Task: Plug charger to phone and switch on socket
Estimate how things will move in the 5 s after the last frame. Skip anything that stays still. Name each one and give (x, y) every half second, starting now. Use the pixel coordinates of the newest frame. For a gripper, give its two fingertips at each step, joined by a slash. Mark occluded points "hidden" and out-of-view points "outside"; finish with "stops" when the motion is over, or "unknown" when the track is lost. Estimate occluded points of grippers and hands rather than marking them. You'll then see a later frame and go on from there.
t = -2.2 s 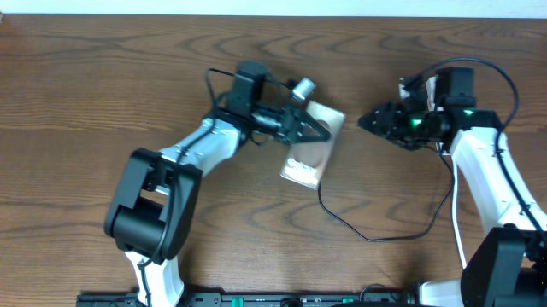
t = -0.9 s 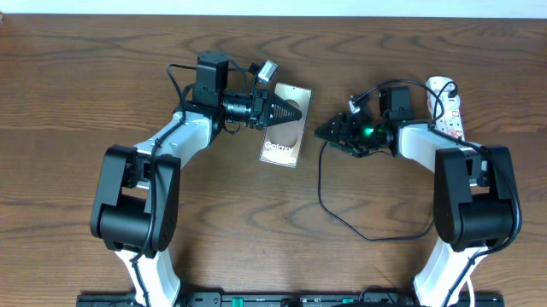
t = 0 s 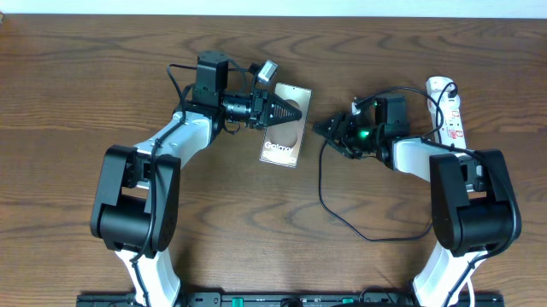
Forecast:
Galaxy smartphone: (285, 125) (286, 125) (286, 126) (286, 127) (295, 123) (285, 110) (306, 124) (321, 136) (323, 140) stops
black charger cable: (389, 239) (389, 236) (389, 234) (389, 231) (385, 223) (383, 227) stops
robot's left gripper: (300, 115)/(300, 115) (300, 115)/(300, 115) (300, 115)/(300, 115) (302, 118)/(302, 118) (314, 119)/(314, 118) (294, 96)/(295, 95) (322, 115)/(323, 115) (338, 128)/(339, 127) (341, 132)/(341, 132) stops
robot's right gripper: (315, 128)/(326, 141) (317, 121)/(324, 130) (325, 124)/(325, 124) (345, 105)/(345, 105) (341, 99)/(341, 99) (318, 125)/(318, 125) (312, 115)/(312, 115) (313, 114)/(313, 114) (314, 110)/(315, 109) (316, 103)/(319, 102) (318, 99)/(320, 97)

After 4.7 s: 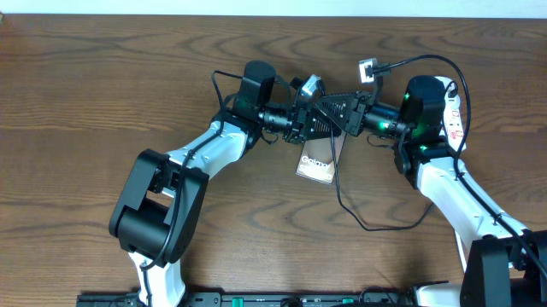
Galaxy smartphone: (323, 141) (323, 141) (323, 141) (323, 141) (305, 104) (292, 70) (295, 65) (302, 68) stops
black charger cable: (383, 229) (384, 228) (384, 227) (385, 225) (385, 227) (389, 238) stops
robot's left gripper: (341, 133)/(341, 133) (341, 133)/(341, 133) (341, 133)/(341, 133) (341, 133)/(341, 133) (326, 103)/(327, 103) (297, 53)/(297, 52) (300, 43)/(300, 43) (310, 50)/(310, 50) stops
robot's right gripper: (317, 101)/(320, 99) (319, 97)/(321, 96) (322, 92)/(325, 91) (324, 85)/(324, 85) (321, 96)/(321, 96) (332, 132)/(332, 132) (328, 134)/(328, 134) (325, 128)/(325, 128) stops

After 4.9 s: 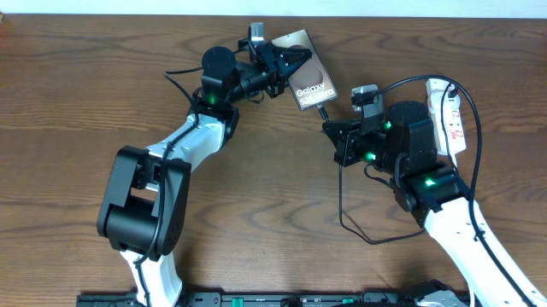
Galaxy smartphone: (304, 69) (304, 69) (303, 68) (303, 68) (303, 68) (303, 67) (303, 67) (303, 65) (314, 85) (314, 100) (318, 109)
robot's left gripper: (310, 53)/(310, 52) (310, 53)/(310, 52) (310, 53)/(310, 52) (309, 53)/(309, 52) (309, 53)/(309, 52) (310, 52)/(311, 51) (310, 51)/(311, 50) (312, 51)/(312, 50) (329, 74)/(330, 73) (330, 90)/(330, 89) (330, 95)/(330, 95)
robot's right gripper: (324, 126)/(324, 126) (322, 127)/(322, 127) (324, 125)/(324, 125) (325, 122)/(325, 122) (325, 121)/(325, 121) (324, 120)/(324, 120) (323, 118)/(323, 118) (321, 117)/(321, 117) (308, 120)/(335, 111) (305, 133)/(322, 123) (304, 141)/(317, 132)

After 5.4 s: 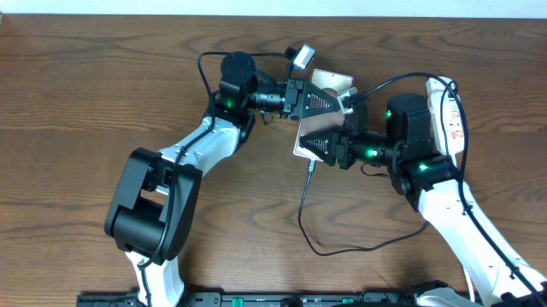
Galaxy smartphone: (323, 116) (319, 115) (319, 115) (316, 121) (309, 130) (304, 135) stops
black charger cable: (384, 245) (384, 250) (386, 256) (387, 260) (388, 261) (390, 264) stops
robot's left gripper: (340, 106)/(340, 106) (337, 104)/(339, 103) (273, 64)/(276, 58) (245, 54)/(247, 47) stops
robot's right gripper: (302, 140)/(312, 134) (307, 136)/(308, 136) (311, 134)/(311, 134) (305, 137)/(305, 137) (299, 148)/(299, 148) (297, 147)/(304, 148) (292, 138)/(310, 145) (316, 84)/(352, 86) (417, 51)/(458, 61) (481, 65)/(521, 85) (476, 110)/(511, 132)

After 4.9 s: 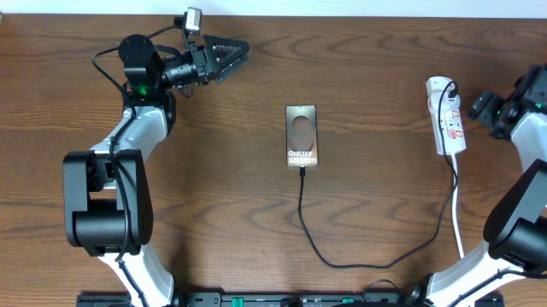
robot's right gripper: (478, 108)/(515, 130) (465, 116)/(499, 137) (463, 113)/(496, 133) (476, 100)/(511, 120) (464, 114)/(498, 133) (464, 112)/(498, 131) (462, 113)/(496, 131) (460, 108)/(494, 124) (458, 111)/(493, 127) (457, 112)/(491, 129) (455, 114)/(487, 133)

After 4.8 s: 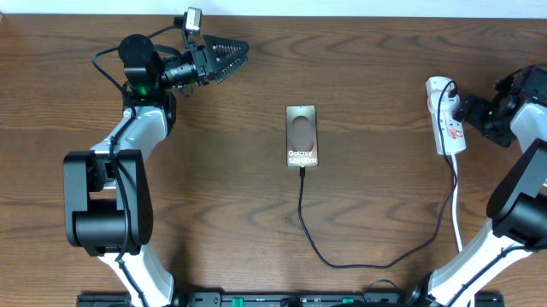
robot's right gripper: (455, 113)/(487, 132) (452, 120)/(485, 138) (460, 109)/(497, 125) (460, 109)/(497, 124) (460, 109)/(497, 124) (460, 109)/(497, 124) (460, 109)/(497, 124) (460, 109)/(497, 124) (460, 109)/(497, 124) (460, 108)/(498, 124) (490, 60)/(545, 73)

